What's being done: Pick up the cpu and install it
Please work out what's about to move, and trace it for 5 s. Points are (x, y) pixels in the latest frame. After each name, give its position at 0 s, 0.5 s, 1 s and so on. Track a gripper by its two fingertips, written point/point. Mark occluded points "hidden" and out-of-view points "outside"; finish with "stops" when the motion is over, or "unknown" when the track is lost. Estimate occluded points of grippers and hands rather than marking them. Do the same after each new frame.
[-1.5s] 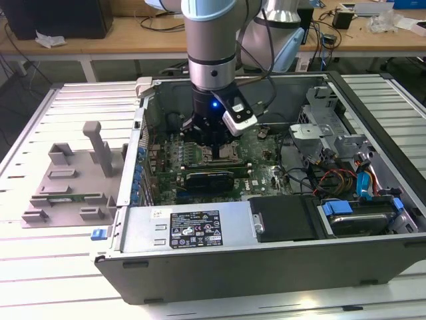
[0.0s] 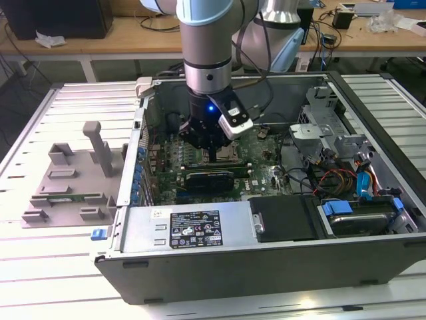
gripper: (213, 159)/(213, 159) (212, 160)/(212, 160) (210, 161)/(210, 161) (209, 162)/(209, 162) (207, 163)/(206, 163) (206, 165)/(206, 165) (206, 163)/(206, 163) (205, 162)/(205, 162) (203, 162)/(203, 162) stops

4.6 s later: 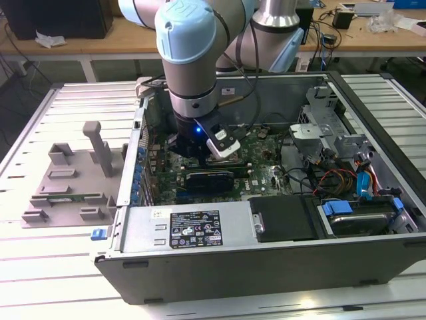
gripper: (203, 163)/(202, 163) (203, 164)/(202, 164) (203, 163)/(202, 163) (202, 162)/(202, 162) (202, 162)/(202, 162) (202, 161)/(201, 161) (202, 157)/(201, 157) (202, 158)/(202, 158) (209, 158)/(209, 158) (216, 153)/(215, 153) (219, 149)/(218, 149)

